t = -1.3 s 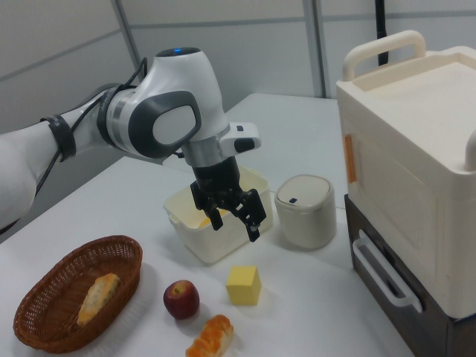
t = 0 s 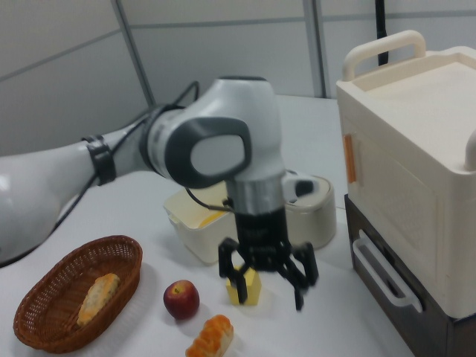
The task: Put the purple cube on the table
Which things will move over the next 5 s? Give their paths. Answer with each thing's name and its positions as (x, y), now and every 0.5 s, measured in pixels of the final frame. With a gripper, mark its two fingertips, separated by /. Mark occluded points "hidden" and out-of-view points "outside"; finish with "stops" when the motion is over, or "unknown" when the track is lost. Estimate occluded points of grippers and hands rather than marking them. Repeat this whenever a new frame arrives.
gripper: (298, 306)/(246, 300) outside outside outside outside outside outside outside (284, 323)/(248, 324) (272, 291)/(224, 293) (255, 243)/(208, 244)

